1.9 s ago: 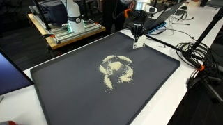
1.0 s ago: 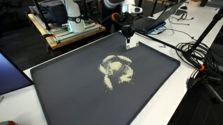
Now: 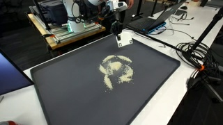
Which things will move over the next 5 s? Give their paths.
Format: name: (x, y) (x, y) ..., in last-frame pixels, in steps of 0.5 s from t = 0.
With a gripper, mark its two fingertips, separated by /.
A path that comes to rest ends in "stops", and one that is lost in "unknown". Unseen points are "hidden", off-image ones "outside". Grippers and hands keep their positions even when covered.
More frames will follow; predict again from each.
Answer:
white scraper with markers: (124, 39) (121, 40) (118, 40) (117, 34) (112, 27) (111, 33) (111, 40) (110, 46) (110, 53) (105, 62) (102, 66)
gripper: (120, 40)/(119, 40) (117, 41)/(117, 41) (114, 41)/(113, 42) (112, 35)/(112, 35) (105, 30)/(105, 31) (102, 37)/(102, 37) (108, 39)/(109, 39) (105, 48)/(105, 48) (101, 55)/(101, 54) (97, 63)/(98, 63) (97, 66)/(97, 66)

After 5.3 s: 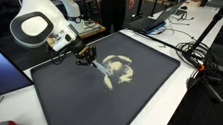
white scraper with markers: (100, 68) (102, 61) (99, 55) (98, 49) (98, 42) (97, 35) (99, 29) (97, 29) (91, 32) (94, 19) (98, 4)
gripper: (96, 66)/(97, 66) (99, 60)/(99, 59) (97, 55)/(98, 54) (99, 50)/(99, 50) (96, 43)/(96, 43) (94, 37)/(95, 37) (95, 33)/(95, 32) (92, 33)/(92, 32) (86, 35)/(86, 35) (80, 27)/(80, 27) (90, 5)/(90, 5)

